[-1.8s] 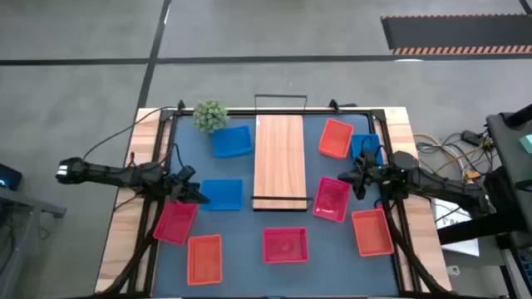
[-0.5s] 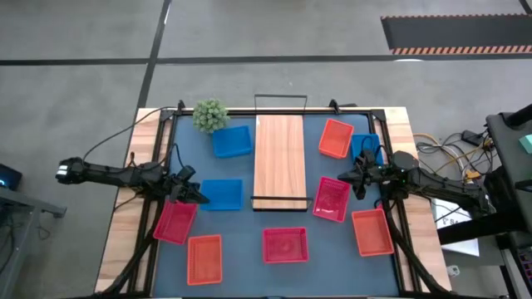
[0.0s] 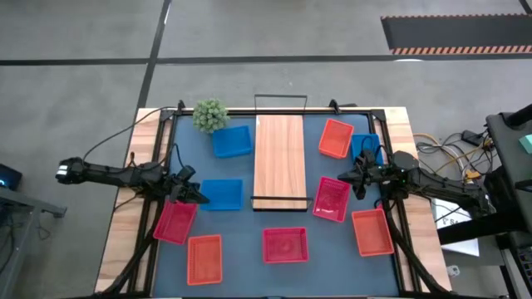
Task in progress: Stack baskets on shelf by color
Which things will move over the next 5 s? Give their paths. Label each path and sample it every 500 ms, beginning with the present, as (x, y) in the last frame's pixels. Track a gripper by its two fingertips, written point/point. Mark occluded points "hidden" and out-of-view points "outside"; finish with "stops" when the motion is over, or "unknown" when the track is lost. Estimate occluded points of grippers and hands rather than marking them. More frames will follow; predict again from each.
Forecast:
robot's left gripper: (210, 203)/(210, 203) (210, 203)/(210, 203) (210, 202)/(210, 202) (200, 193)/(200, 193) (201, 193)/(201, 193) (193, 207)/(193, 207) (194, 207)/(194, 207) (202, 208)/(202, 208) (202, 199)/(202, 199) (188, 186)/(188, 186) (178, 181)/(178, 181)
robot's right gripper: (335, 180)/(335, 180) (335, 180)/(335, 180) (336, 178)/(336, 178) (339, 172)/(339, 172) (334, 183)/(334, 183) (330, 166)/(330, 166) (330, 166)/(330, 166) (330, 165)/(330, 165) (331, 161)/(331, 161) (331, 153)/(331, 153) (322, 153)/(322, 153)

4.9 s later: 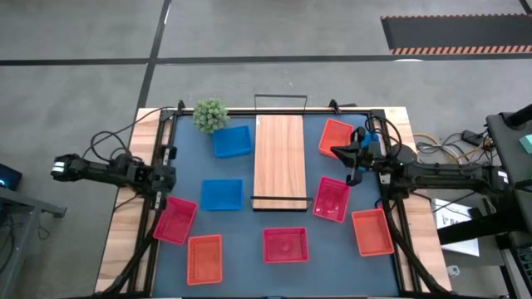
blue plastic basket: (232, 142) (232, 142) (232, 142) (232, 142) (232, 142) (232, 142) (233, 143) (233, 144) (231, 145) (248, 135) (261, 131)
robot's left gripper: (181, 182)/(181, 182) (167, 178)/(167, 178) (167, 164)/(167, 164) (167, 163)/(167, 163) (169, 163)/(169, 163) stops
robot's right gripper: (326, 150)/(326, 150) (303, 157)/(303, 157) (263, 150)/(263, 150) (241, 149)/(241, 148) (225, 154)/(225, 147) (228, 155)/(229, 147) (232, 158)/(233, 149) (232, 155)/(232, 153) (230, 153)/(230, 153) (248, 145)/(248, 144) (258, 143)/(258, 143)

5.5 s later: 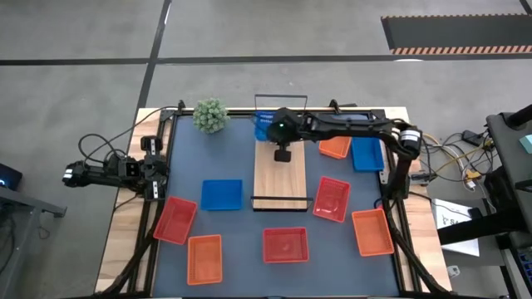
robot's left gripper: (172, 165)/(172, 165) (172, 165)/(172, 165) (172, 165)/(172, 165) (172, 165)/(172, 165) (172, 165)/(172, 165) (172, 165)/(172, 165) (172, 165)/(172, 165) (172, 165)/(172, 165) (179, 168)/(179, 168) (188, 169)/(188, 169) (205, 163)/(205, 163)
robot's right gripper: (271, 137)/(271, 137) (274, 133)/(274, 133) (274, 133)/(275, 130) (278, 135)/(279, 132) (289, 138)/(289, 138) (290, 136)/(290, 136) (276, 147)/(276, 147) (274, 175)/(274, 175) (277, 188)/(277, 188) (292, 167)/(292, 167) (299, 164)/(299, 164)

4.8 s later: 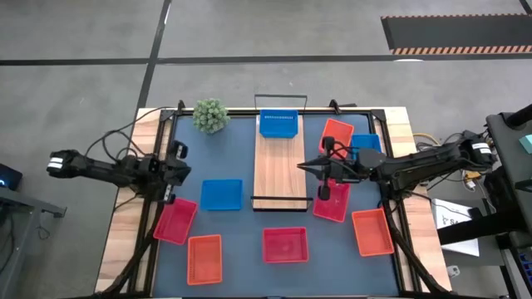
blue plastic basket: (221, 195) (221, 195) (221, 195) (221, 195) (221, 195) (221, 195) (222, 188) (224, 177) (249, 162) (265, 155) (272, 154)
robot's left gripper: (197, 170)/(197, 170) (229, 172)/(229, 172) (221, 199)/(221, 199) (217, 206)/(217, 210) (217, 204)/(217, 214) (217, 207)/(216, 211) (211, 207)/(211, 207) (213, 192)/(213, 192) (244, 169)/(244, 169) (260, 167)/(260, 167) (265, 169)/(265, 169)
robot's right gripper: (298, 165)/(298, 165) (299, 165)/(299, 165) (305, 160)/(305, 158) (305, 161)/(307, 152) (305, 162)/(307, 151) (305, 162)/(307, 151) (305, 162)/(307, 152) (312, 162)/(314, 151) stops

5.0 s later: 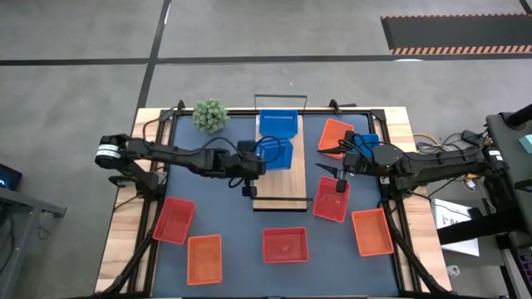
blue plastic basket: (272, 154) (272, 156) (273, 157) (274, 159) (274, 159) (274, 159) (274, 159) (274, 159) (272, 161) (271, 137) (278, 116)
robot's left gripper: (265, 169)/(265, 169) (267, 171)/(267, 173) (262, 164)/(261, 169) (245, 162)/(245, 163) (252, 161)/(252, 161) (241, 149)/(241, 149) (229, 147)/(229, 147) (223, 147)/(223, 147) stops
robot's right gripper: (315, 163)/(317, 152) (315, 163)/(317, 152) (315, 163)/(317, 152) (315, 163)/(316, 153) (309, 159)/(311, 148) (288, 165)/(289, 155) (274, 174)/(274, 165) (274, 175)/(274, 168) (273, 176)/(273, 176) (271, 150)/(271, 150) (278, 129)/(278, 129)

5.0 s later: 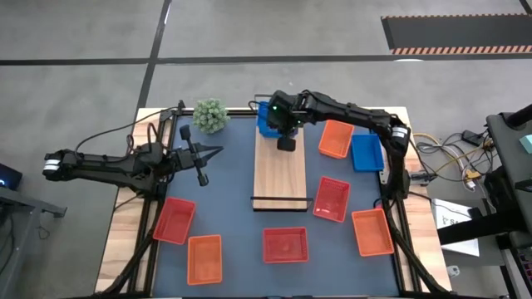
robot's left gripper: (222, 147)/(222, 147) (222, 147)/(222, 147) (222, 147)/(222, 147) (222, 147)/(222, 147) (222, 147)/(222, 147) (222, 147)/(222, 147) (222, 147)/(222, 147) (222, 147)/(222, 147) (223, 150)/(223, 150) (233, 171)/(233, 171) (194, 209)/(194, 209)
robot's right gripper: (278, 129)/(278, 129) (279, 128)/(279, 128) (278, 127)/(278, 127) (277, 128)/(278, 126) (277, 128)/(278, 123) (277, 125)/(277, 125) (278, 128)/(279, 128) (279, 130)/(280, 125) (284, 150)/(284, 149) (296, 154)/(296, 154) (300, 154)/(300, 154)

